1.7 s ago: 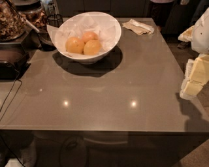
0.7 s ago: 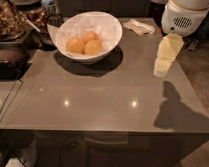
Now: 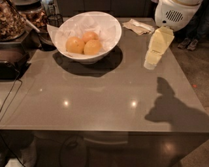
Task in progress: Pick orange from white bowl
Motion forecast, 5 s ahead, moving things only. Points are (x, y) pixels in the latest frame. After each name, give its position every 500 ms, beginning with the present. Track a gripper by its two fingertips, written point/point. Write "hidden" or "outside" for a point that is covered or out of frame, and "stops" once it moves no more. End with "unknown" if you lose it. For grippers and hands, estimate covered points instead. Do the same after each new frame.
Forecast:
robot gripper: (149, 68)/(158, 27) (136, 58)/(148, 21) (124, 49)/(137, 14) (113, 42)/(127, 10) (102, 39)/(118, 12) (92, 38)/(110, 16) (83, 39)/(107, 25) (76, 42)/(102, 34) (75, 44)/(101, 37) (77, 44)/(102, 37) (80, 44)/(102, 38)

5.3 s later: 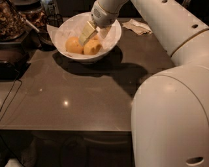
orange: (92, 48) (92, 48) (92, 48) (92, 48) (92, 48) (92, 48) (92, 48) (92, 47) (90, 45) (94, 42) (96, 39)
robot gripper: (82, 44)/(103, 38) (83, 47)/(103, 40) (84, 49)/(103, 42) (84, 51)/(103, 45) (85, 53)/(103, 47) (84, 55)/(103, 48) (84, 55)/(103, 48) (84, 55)/(102, 48) (85, 53)/(102, 49) (86, 47)/(102, 42) (87, 43)/(102, 38)

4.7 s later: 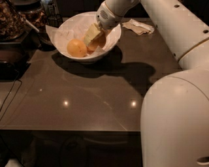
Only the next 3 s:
orange: (95, 40) (96, 38) (97, 34) (96, 34) (98, 39) (101, 46) (104, 53)
robot gripper: (87, 44)/(102, 39) (87, 43)/(102, 37) (87, 40)/(104, 33) (85, 41)/(103, 34) (86, 46)/(105, 37) (88, 53)/(109, 42) (89, 60)/(112, 48)

